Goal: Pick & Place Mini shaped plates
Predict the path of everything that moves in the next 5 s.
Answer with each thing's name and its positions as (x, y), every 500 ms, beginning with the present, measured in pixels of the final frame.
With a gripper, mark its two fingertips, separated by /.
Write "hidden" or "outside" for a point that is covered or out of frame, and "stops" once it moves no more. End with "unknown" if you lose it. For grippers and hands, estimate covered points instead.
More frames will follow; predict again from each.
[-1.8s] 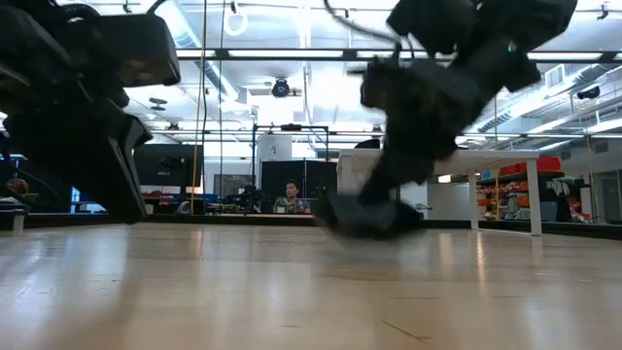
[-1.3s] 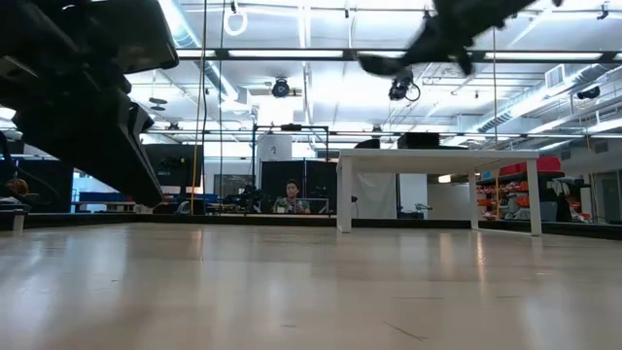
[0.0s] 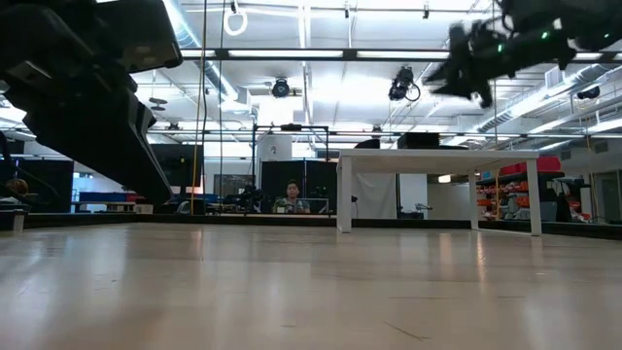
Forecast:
robot's left gripper: (168, 201)/(167, 201) (176, 195)/(175, 195) (187, 187)/(187, 187) (193, 190)/(193, 190) (192, 191)/(192, 191) (193, 191)/(192, 191) (200, 164)/(200, 164) (158, 88)/(157, 88) (132, 58)/(131, 58) (118, 51)/(117, 50) (116, 55)/(115, 54)
robot's right gripper: (426, 91)/(434, 100) outside (482, 1)/(472, 17) outside/(483, 4) outside (513, 51)/(500, 63) (510, 77)/(498, 86) stops

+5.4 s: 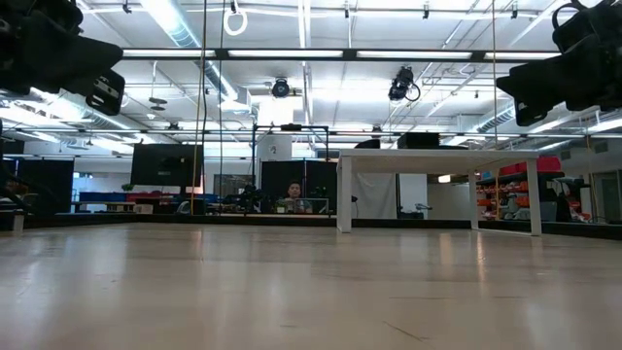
robot's left gripper: (118, 54)/(115, 52) (123, 49)/(121, 46) (138, 66)/(136, 64) (139, 67)/(137, 66) (146, 60)/(144, 58) stops
robot's right gripper: (510, 77)/(498, 86) (510, 77)/(498, 86) (510, 77)/(498, 86) (510, 77)/(498, 86) (510, 77)/(498, 86) (510, 77)/(498, 86) (486, 82)/(481, 89) (494, 77)/(488, 85) (499, 80)/(499, 80) (500, 81)/(500, 81) (496, 85)/(496, 85)

